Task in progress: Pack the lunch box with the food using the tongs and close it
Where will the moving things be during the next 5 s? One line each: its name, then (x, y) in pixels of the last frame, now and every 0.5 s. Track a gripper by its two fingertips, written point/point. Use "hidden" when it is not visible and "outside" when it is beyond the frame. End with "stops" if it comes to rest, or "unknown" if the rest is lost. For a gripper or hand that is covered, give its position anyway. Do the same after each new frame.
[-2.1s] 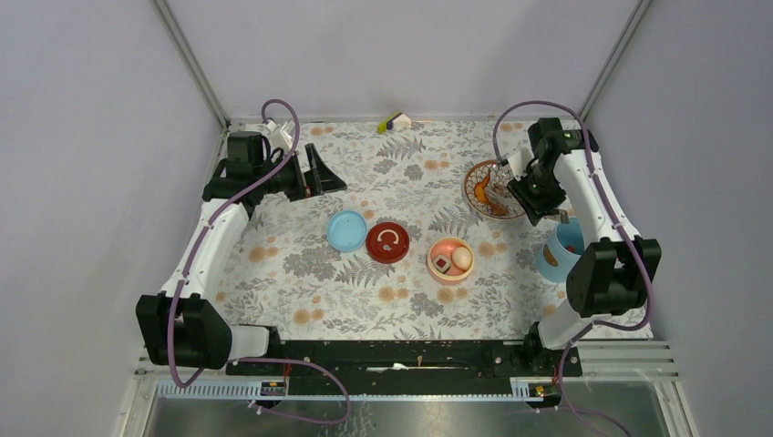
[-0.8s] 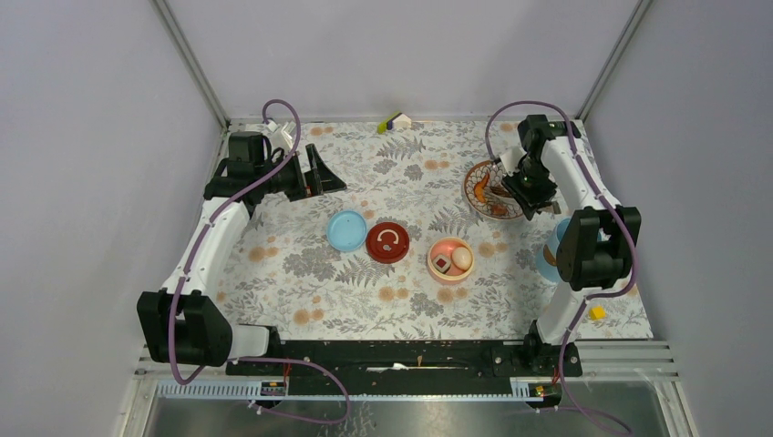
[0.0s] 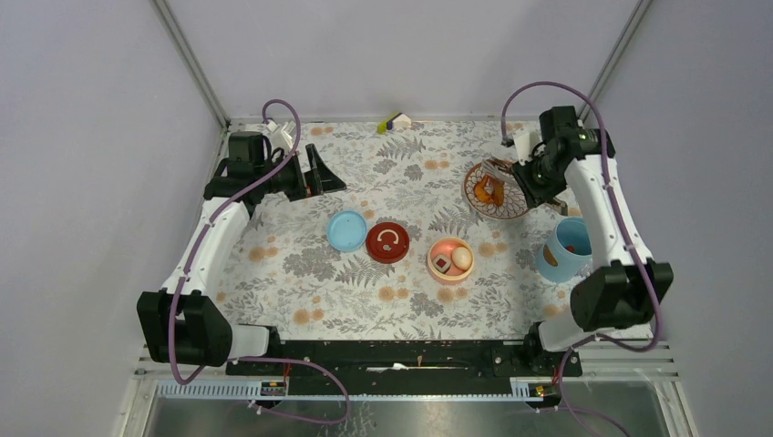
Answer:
metal tongs: (523, 185) (546, 207) (571, 236) (582, 257) (580, 267) (579, 262) (575, 228) (547, 200) (526, 188) (516, 188) (508, 188)
brown sausage piece: (499, 165) (523, 173) (556, 199) (574, 222) (572, 239) hidden hidden (571, 249) (570, 249) hidden hidden
robot's right gripper: (529, 206)/(538, 200) (550, 232)/(561, 227) (577, 262)/(591, 260) (585, 289)/(599, 289) (583, 293)/(599, 292) (579, 289)/(598, 288) (572, 244)/(589, 242) (542, 213)/(555, 209) (521, 207)/(531, 205) (511, 205)/(521, 205) (505, 207)/(513, 208)

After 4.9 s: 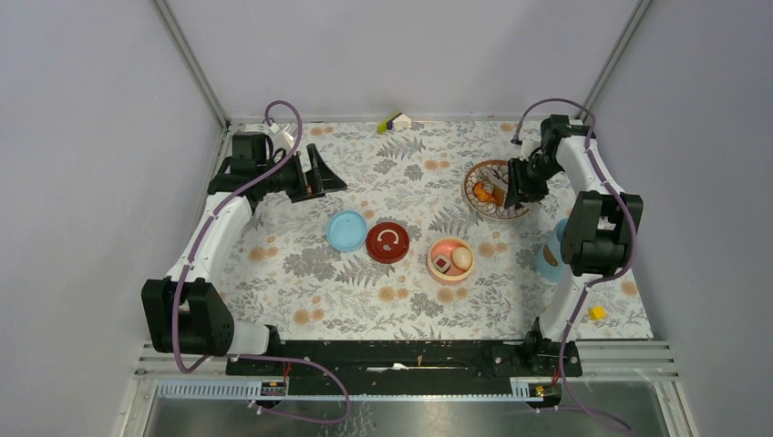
metal tongs: (508, 188) (507, 190) (507, 188) (510, 181) (523, 177) (544, 189) (571, 226) (589, 258) (584, 273) (581, 277) (577, 273)
orange fried shrimp: (482, 190) (482, 191) (482, 191) (476, 180) (484, 165) (508, 163) (543, 183) (578, 214) (575, 234) (572, 238) (571, 245)
robot's right gripper: (505, 207)/(514, 208) (503, 208)/(512, 209) (500, 207)/(507, 208) (506, 200)/(512, 200) (518, 198)/(524, 197) (540, 214)/(547, 212) (565, 246)/(574, 244) (582, 280)/(592, 281) (577, 294)/(586, 295) (573, 297)/(584, 298) (568, 290)/(585, 292)

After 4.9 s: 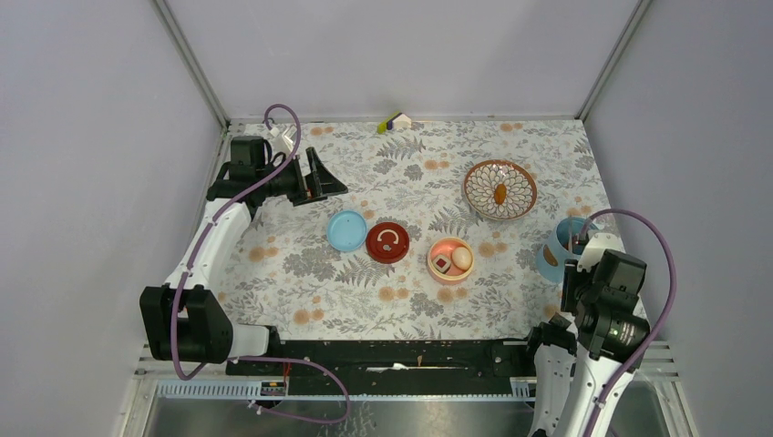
metal tongs: (577, 278) (574, 236) (559, 202) (541, 196) (529, 198) (521, 199) (519, 198) (518, 197) (519, 194) (519, 191) (548, 196)
orange oval food piece: (500, 193) (500, 193) (500, 193) (500, 193) (500, 193) (500, 193) (500, 193) (500, 189) (501, 183) (501, 176) (534, 162)
robot's right gripper: (569, 294)/(586, 295) (564, 255)/(581, 255) (554, 219)/(569, 219) (532, 213)/(547, 213) (524, 218)/(535, 218) (517, 221)/(529, 221) (518, 220)/(531, 220) (512, 220)/(525, 219) (511, 220)/(523, 219) (514, 215)/(524, 214) (534, 217)/(545, 215)

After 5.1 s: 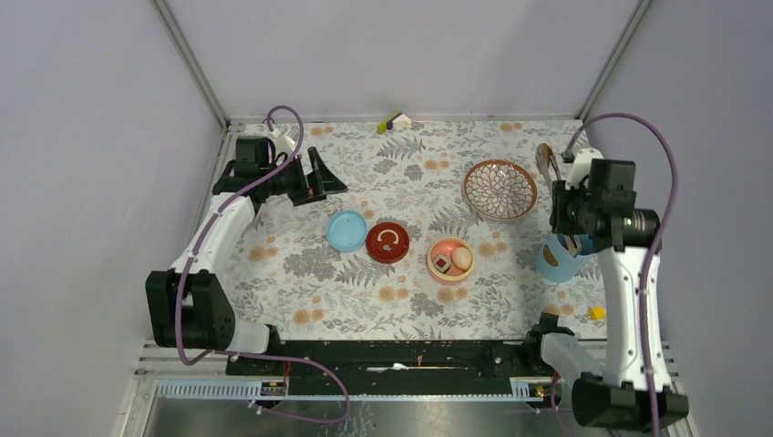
metal tongs: (559, 198) (583, 234) (578, 260) (577, 271) (576, 273) (576, 272) (576, 268) (573, 207) (539, 161) (505, 161) (500, 186)
orange oval food piece: (547, 157) (582, 185) (578, 217) (577, 231) (577, 235) (577, 240) (576, 245) hidden (574, 246) (574, 246) hidden
robot's right gripper: (551, 220)/(562, 219) (576, 257)/(589, 258) (577, 291)/(590, 291) (578, 296)/(590, 296) (577, 297)/(591, 297) (575, 296)/(592, 297) (575, 290)/(592, 291) (570, 217)/(585, 216) (533, 178)/(543, 178) (495, 190)/(506, 190) (492, 205)/(504, 206)

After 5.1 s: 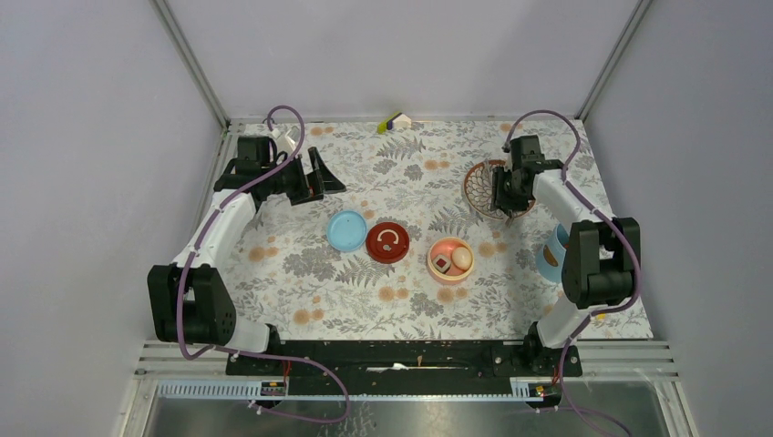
robot's left gripper: (323, 196)/(345, 187) (323, 195)/(345, 187) (323, 196)/(345, 187) (323, 196)/(345, 187) (323, 196)/(345, 187) (322, 195)/(344, 187) (325, 201)/(350, 206) (335, 224)/(350, 247) (353, 231)/(359, 258) (382, 214)/(381, 242) (387, 226)/(387, 237)
robot's right gripper: (492, 209)/(505, 210) (490, 216)/(505, 217) (490, 214)/(508, 215) (491, 215)/(510, 216) (490, 215)/(511, 216) (487, 208)/(518, 209) (479, 190)/(510, 186) (470, 192)/(496, 183) (469, 203)/(495, 194) (468, 204)/(495, 195) (469, 210)/(495, 201)

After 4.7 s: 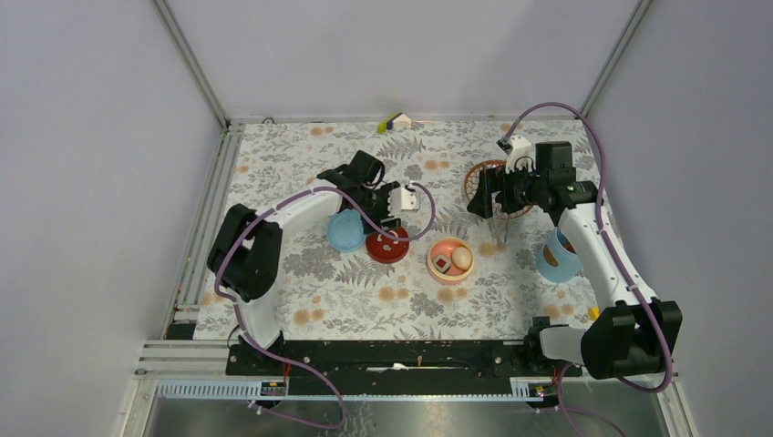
dark red round lid: (388, 243) (388, 243) (388, 243) (388, 243) (390, 241) (392, 240) (398, 234) (408, 230) (425, 240) (436, 256) (444, 260)
robot's left gripper: (388, 211)/(388, 232) (390, 239)/(389, 247) (391, 243)/(391, 252) (391, 245)/(390, 255) (392, 248)/(392, 248) (394, 242)/(394, 242) (400, 232)/(400, 232) (411, 224)/(411, 224) (429, 234)/(429, 234) (446, 252)/(446, 252) (456, 257)/(456, 257)
robot's right gripper: (468, 207)/(494, 199) (469, 210)/(495, 201) (470, 211)/(496, 202) (470, 212)/(496, 203) (470, 212)/(496, 203) (469, 212)/(496, 204) (469, 212)/(495, 204) (477, 205)/(506, 200) (490, 191)/(520, 189) (494, 188)/(524, 188) (495, 187)/(526, 187)

